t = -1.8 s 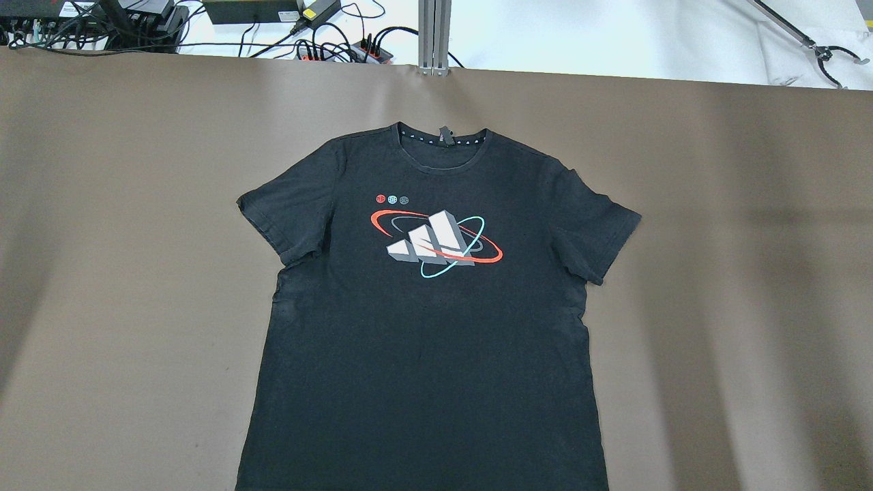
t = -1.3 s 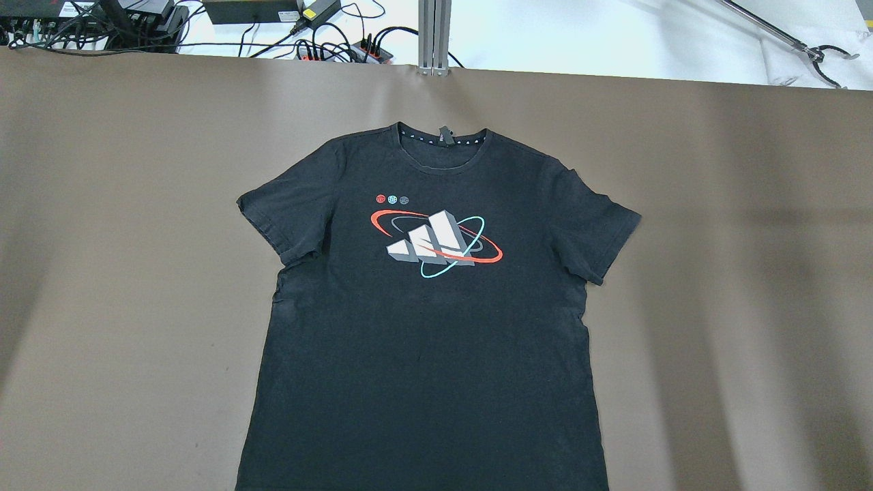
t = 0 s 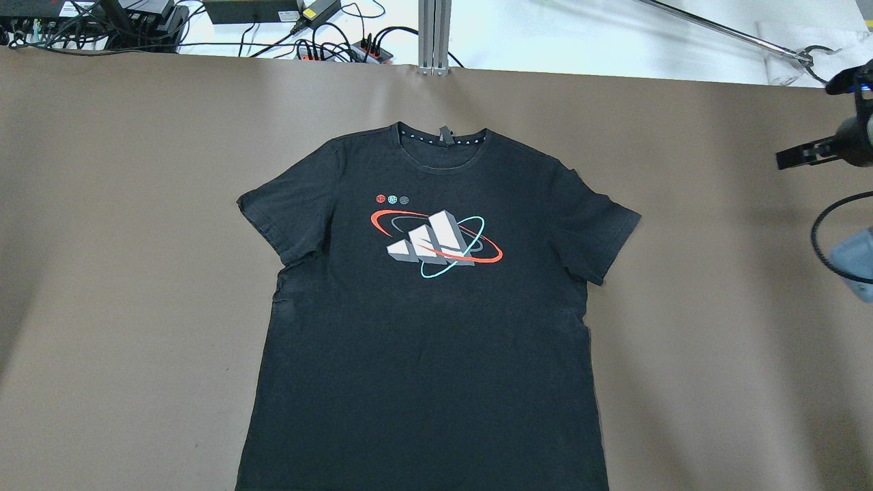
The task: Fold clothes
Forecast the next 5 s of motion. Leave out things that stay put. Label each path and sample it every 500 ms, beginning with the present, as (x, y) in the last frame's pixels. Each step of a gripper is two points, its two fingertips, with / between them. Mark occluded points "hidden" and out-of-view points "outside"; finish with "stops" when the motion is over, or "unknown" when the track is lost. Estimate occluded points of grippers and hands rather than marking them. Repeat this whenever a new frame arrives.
robot's right gripper: (781, 162)/(835, 151) (684, 176)/(727, 180) (657, 201)/(691, 205) (633, 211)/(666, 214) (632, 218)/(661, 220) (630, 217)/(649, 219) (627, 210)/(630, 210) (607, 203)/(609, 204) (559, 204)/(562, 204) (524, 195)/(527, 195) (519, 193)/(522, 194)

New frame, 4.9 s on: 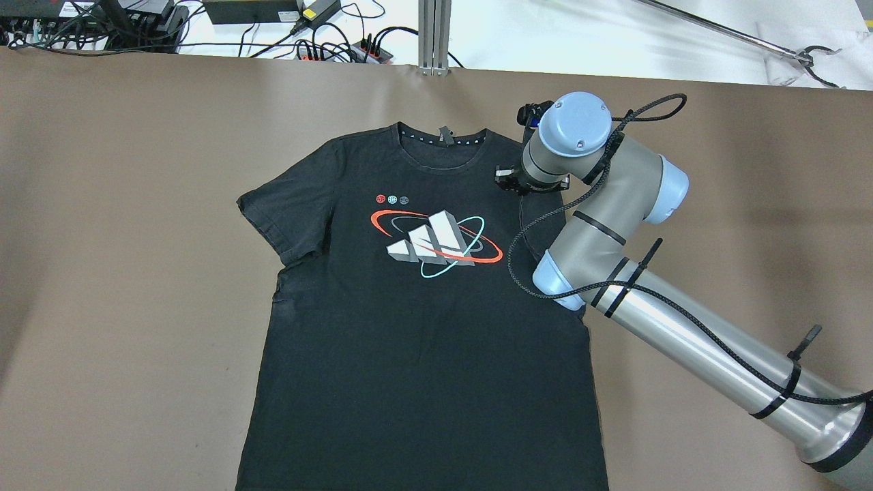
robot's left gripper: outside outside outside outside outside (136, 161)/(170, 169) (197, 189)/(225, 193) (218, 202)/(239, 204) (240, 203)/(258, 204) (255, 201)/(255, 201) (295, 196)/(295, 196)
robot's right gripper: (519, 192)/(522, 193) (512, 202)/(515, 202) (493, 206)/(496, 206) (474, 209)/(484, 212) (447, 207)/(487, 222) (449, 209)/(492, 224) (454, 212)/(497, 226) (460, 214)/(504, 227) (464, 215)/(508, 228) (468, 212)/(512, 225) (492, 206)/(537, 218)

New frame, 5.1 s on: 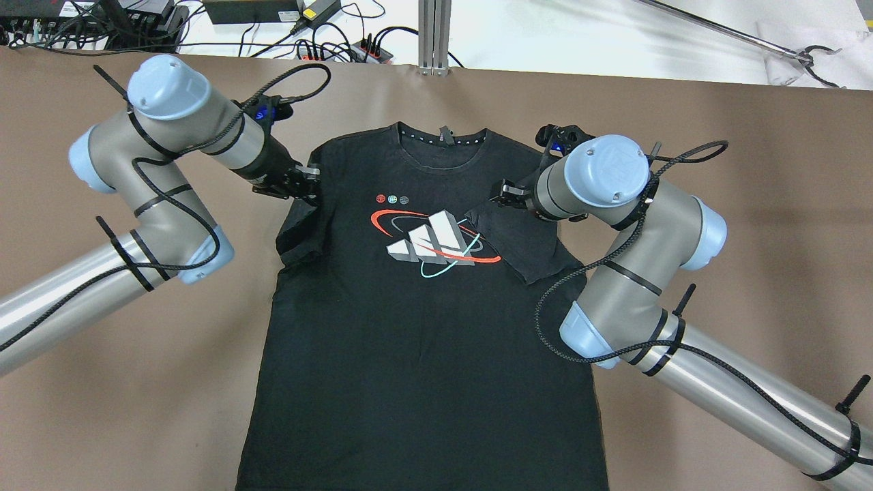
robot's left gripper: (315, 201)/(315, 201) (374, 216)/(374, 216) (383, 213)/(383, 213) (370, 231)/(400, 223) (327, 321)/(370, 310) (282, 382)/(324, 362) (267, 411)/(311, 392) (265, 424)/(313, 405) stops
robot's right gripper: (501, 204)/(546, 215) (519, 207)/(565, 217) (522, 208)/(568, 218) (525, 222)/(571, 233) (532, 302)/(581, 321) (571, 426)/(622, 453) outside outside outside outside outside

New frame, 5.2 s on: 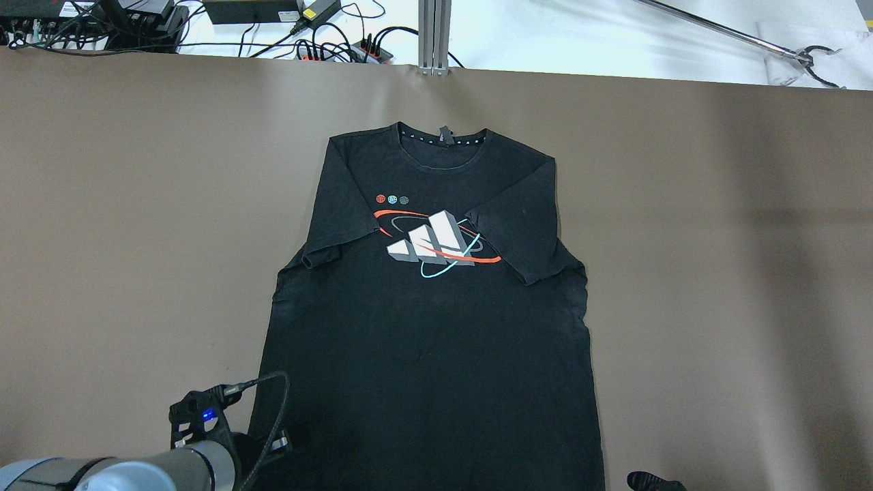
black printed t-shirt: (431, 321) (431, 321) (431, 321) (431, 321) (431, 321) (427, 323) (426, 330) (427, 323) (433, 281) (440, 259) (439, 247)
robot's left gripper: (258, 449)/(307, 428) outside/(278, 482) outside outside outside outside outside (257, 429)/(258, 429) (267, 302)/(268, 302) (253, 252)/(255, 252) (256, 233)/(257, 233)
robot's right gripper: outside outside outside outside outside outside outside (587, 457)/(588, 457) (608, 323)/(609, 323) (654, 254)/(654, 254) (622, 208)/(623, 208)

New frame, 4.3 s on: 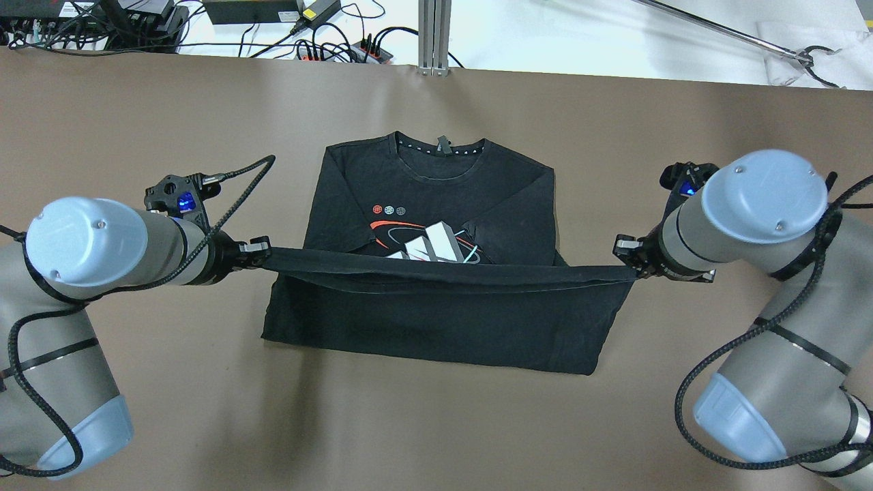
black printed t-shirt: (439, 265) (440, 251) (437, 243) (435, 235) (437, 225) (443, 218) (445, 217) (445, 217) (445, 217) (455, 242) (470, 279)
robot's left gripper: (259, 264)/(260, 264) (250, 245)/(251, 245) (275, 197)/(275, 197) (288, 160)/(289, 159) (287, 156)/(288, 156) (274, 156)/(284, 152) (265, 155)/(293, 145) (277, 144)/(306, 132) (279, 141)/(308, 128) stops
robot's right gripper: (639, 274)/(640, 275) (641, 227)/(642, 228) (603, 181)/(603, 181) (599, 167)/(599, 167) (602, 165)/(602, 165) (596, 144)/(607, 148) (581, 154)/(615, 170) (580, 248)/(612, 266) (582, 289)/(607, 304) (584, 300)/(590, 304) (591, 330)/(592, 330)

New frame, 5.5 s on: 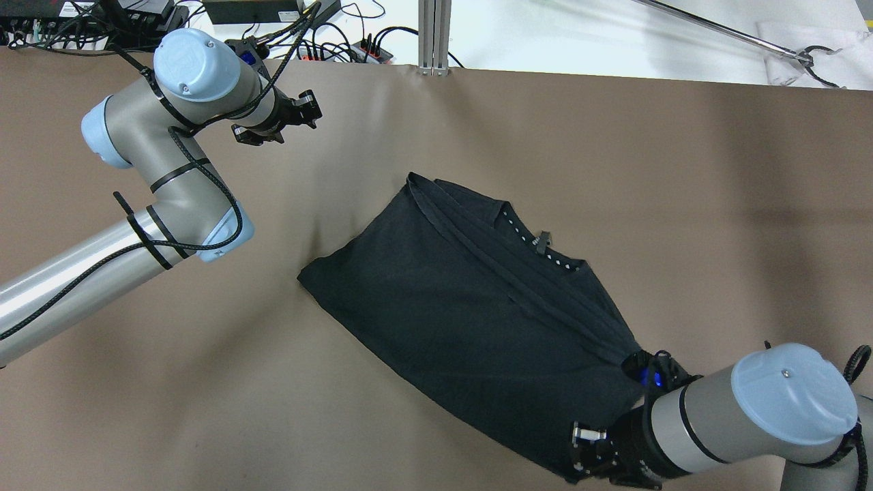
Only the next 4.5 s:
black printed t-shirt: (486, 316) (488, 360) (488, 360) (488, 360) (488, 360) (488, 360) (488, 360) (488, 360) (457, 341) (420, 318)
robot's left gripper: (284, 138)/(314, 124) (286, 152)/(317, 137) (288, 260)/(319, 244) (301, 287)/(331, 272) (315, 284)/(344, 269) (304, 288)/(332, 274) (301, 298)/(327, 285) (316, 294)/(318, 293) (297, 263)/(298, 263) (293, 180)/(294, 180)
robot's right gripper: (573, 471)/(574, 471) outside (517, 478)/outside (515, 463)/(569, 487) (516, 459)/(569, 484) (516, 459)/(569, 483) (509, 458)/(562, 482) (508, 457)/(562, 482) (508, 456)/(562, 481) (512, 440)/(565, 466)

